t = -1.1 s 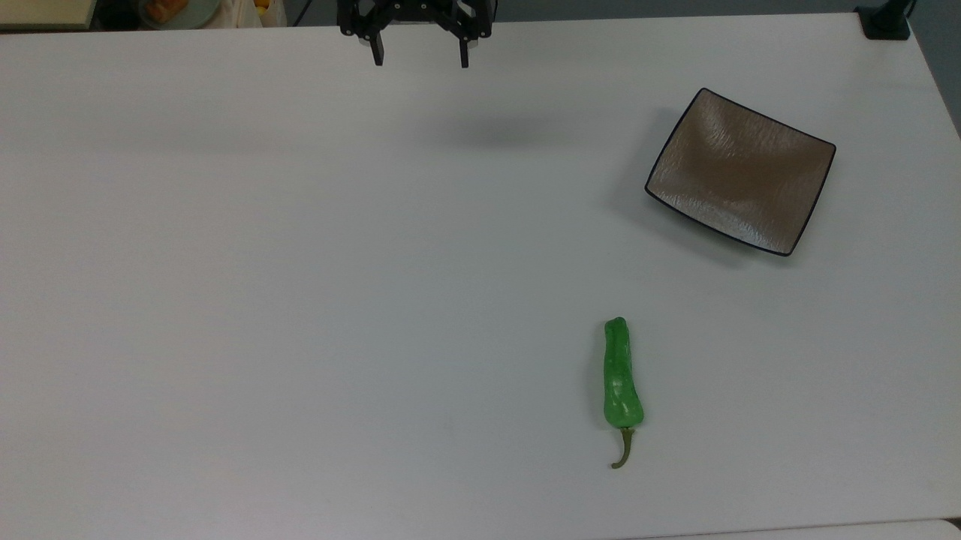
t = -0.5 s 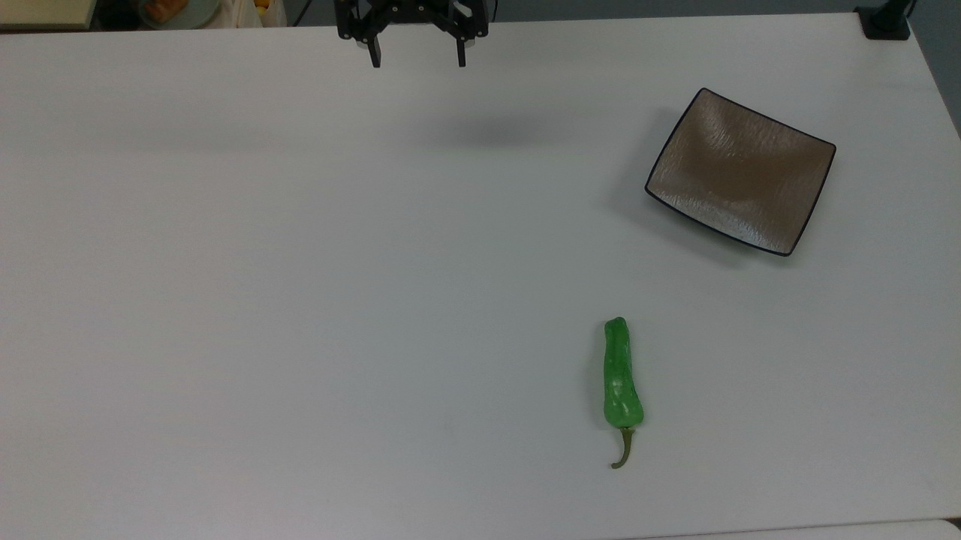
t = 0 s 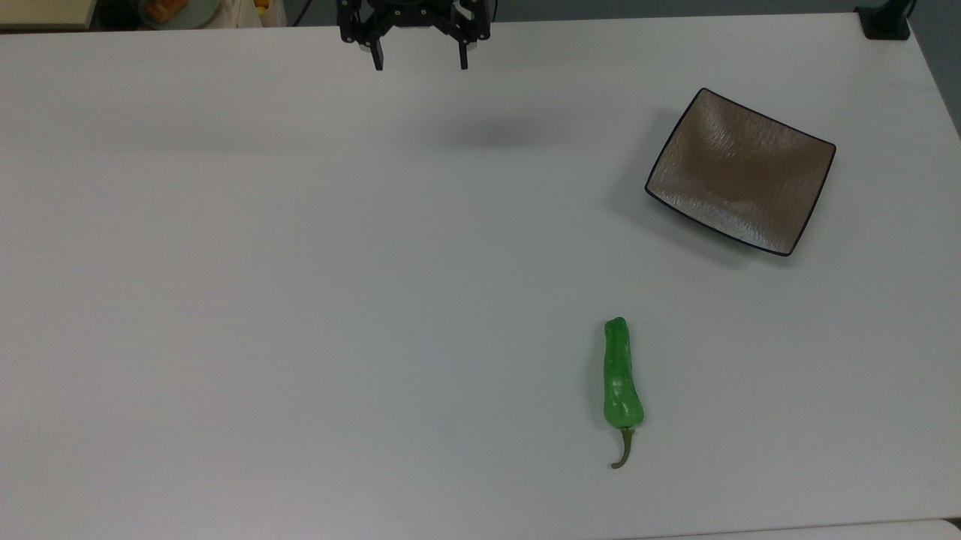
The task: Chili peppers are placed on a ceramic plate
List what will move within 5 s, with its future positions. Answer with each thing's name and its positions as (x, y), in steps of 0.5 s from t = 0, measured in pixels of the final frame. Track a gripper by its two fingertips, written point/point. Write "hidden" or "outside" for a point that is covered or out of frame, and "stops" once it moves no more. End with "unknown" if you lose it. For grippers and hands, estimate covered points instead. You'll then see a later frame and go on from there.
gripper: (385, 65)/(462, 64) (421, 101)/(497, 96) (462, 155)/(541, 149) (514, 225)/(593, 223) (561, 301)/(640, 298) (600, 338)/(675, 336) (597, 355)/(670, 354) (597, 365)/(669, 365) (597, 372)/(663, 371) (618, 378)/(643, 378) (621, 375)/(647, 375)

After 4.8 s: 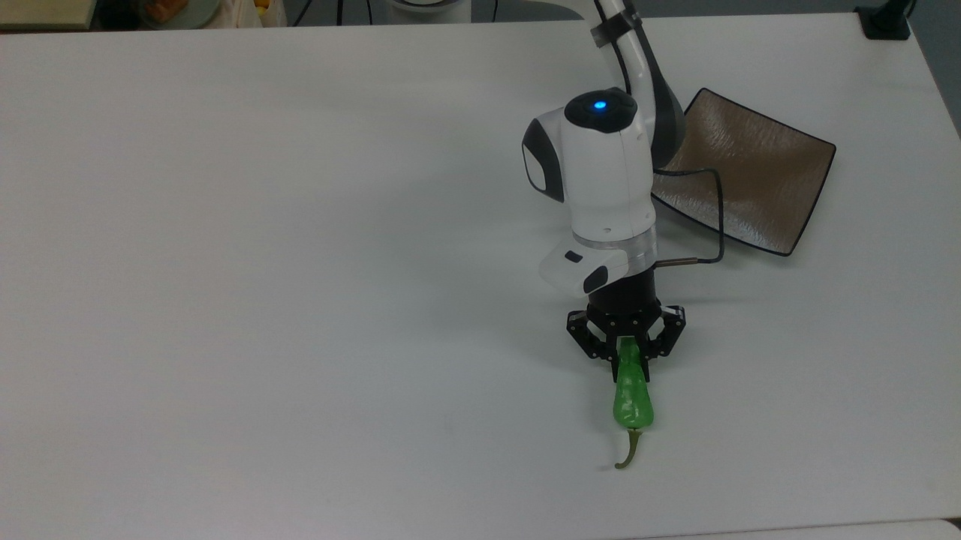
green chili pepper: (632, 386) (626, 357) (641, 301) (711, 220) (752, 178) (738, 177) (742, 171) stops
gripper: (620, 378)/(645, 378) (613, 350)/(640, 350) (626, 291)/(652, 291) (695, 211)/(721, 207) (737, 169)/(761, 163) (737, 156)/(773, 147) (715, 152)/(783, 135) (628, 151)/(694, 139) (499, 105)/(570, 108) (407, 65)/(485, 74) (351, 52)/(429, 59)

